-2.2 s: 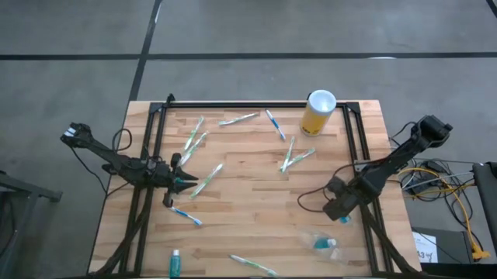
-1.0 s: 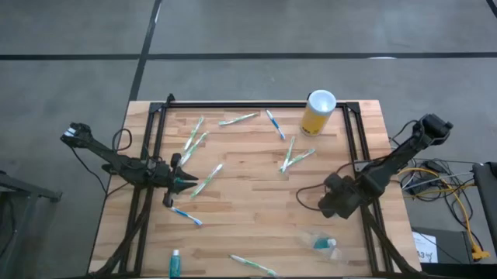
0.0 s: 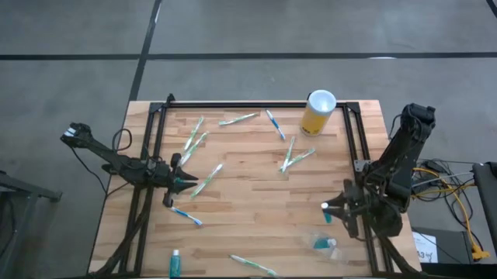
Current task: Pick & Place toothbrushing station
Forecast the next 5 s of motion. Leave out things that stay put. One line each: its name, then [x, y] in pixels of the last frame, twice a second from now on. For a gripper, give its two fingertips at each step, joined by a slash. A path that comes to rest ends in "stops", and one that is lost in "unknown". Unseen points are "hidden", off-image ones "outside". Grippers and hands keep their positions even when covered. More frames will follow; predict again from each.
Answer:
small teal mouthwash bottle: [326, 213] [325, 229] [324, 237] [322, 240] [321, 244] stops
robot's right gripper: [323, 210]/[323, 206] [322, 229]/[322, 224] [318, 237]/[317, 232] [315, 238]/[314, 233] [314, 239]/[314, 232] [315, 235]/[315, 228] [316, 214]/[317, 209] [314, 198]/[315, 195] [315, 196]/[316, 191] [317, 183]/[320, 178] [315, 174]/[319, 171]

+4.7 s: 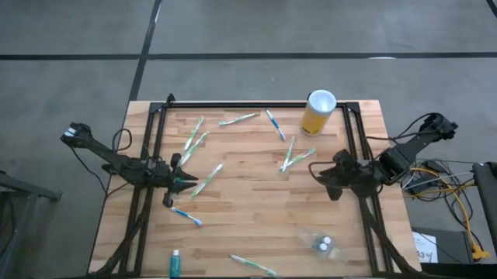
wrapped green toothbrush: [297, 160] [297, 160] [297, 160] [297, 160] [297, 160] [297, 160] [298, 159] [299, 161] [299, 161] [300, 155] [302, 147]
robot's right gripper: [316, 179]/[319, 174] [315, 166]/[320, 165] [310, 152]/[316, 153] [308, 150]/[314, 152] [308, 151]/[314, 154] [308, 149]/[313, 153] [310, 153]/[315, 156] [308, 152]/[310, 153] [307, 151]/[307, 151] [307, 145]/[307, 145] [310, 133]/[310, 133]

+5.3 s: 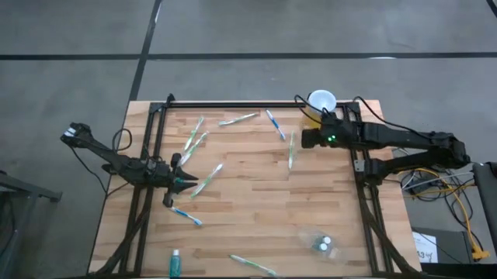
wrapped green toothbrush: [304, 142] [301, 158] [309, 183] [317, 207] [315, 219] [309, 221] stops
robot's right gripper: [305, 134]/[305, 134] [306, 150]/[306, 150] [317, 182]/[317, 182] [330, 204]/[330, 204] [321, 215]/[321, 215] [314, 218]/[314, 218] [312, 217]/[312, 217] [312, 216]/[312, 216] [313, 212]/[313, 212] [313, 212]/[315, 207] [319, 183]/[321, 178]

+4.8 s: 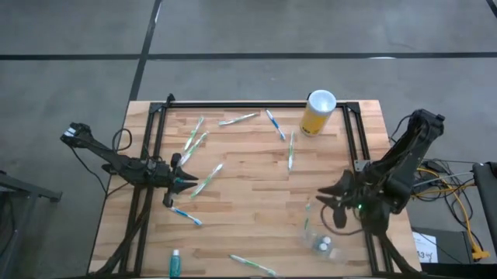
wrapped green toothbrush: [291, 152] [291, 152] [291, 152] [291, 152] [291, 152] [291, 152] [291, 152] [291, 152] [292, 152] [291, 148] [293, 137]
robot's right gripper: [316, 197]/[318, 191] [317, 164]/[320, 161] [303, 149]/[306, 147] [293, 137]/[299, 137] [293, 134]/[300, 134] [289, 140]/[296, 140] [288, 138]/[294, 139] [288, 140]/[293, 141] [289, 141]/[291, 141] [288, 141]/[288, 141] [286, 124]/[286, 124]

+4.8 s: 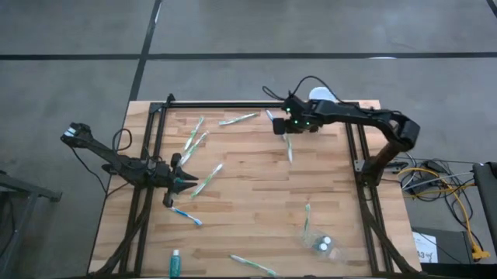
wrapped green toothbrush: [289, 142] [298, 129] [307, 146] [315, 168] [318, 198] [315, 211] [317, 216] [317, 219] [317, 221] [315, 224] [313, 225]
robot's right gripper: [285, 131]/[285, 131] [294, 119]/[294, 119] [303, 135]/[303, 134] [312, 161]/[312, 161] [318, 189]/[318, 189] [319, 205]/[319, 205] [321, 212]/[321, 212] [319, 212]/[319, 212] [318, 209]/[318, 209] [318, 218]/[318, 218] [315, 220]/[315, 220]

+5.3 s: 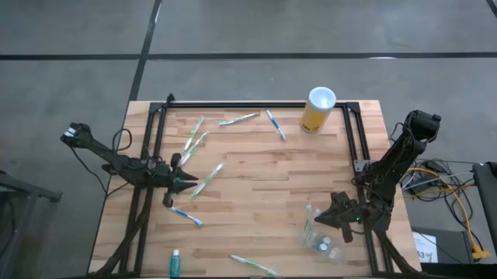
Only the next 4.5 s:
robot's right gripper: [315, 220]/[315, 219] [315, 223]/[314, 219] [316, 217]/[315, 213] [323, 203]/[323, 198] [324, 172]/[325, 168] [312, 160]/[314, 157] [297, 150]/[300, 148] [289, 137]/[294, 136] [282, 137]/[286, 136] [280, 138]/[284, 136]

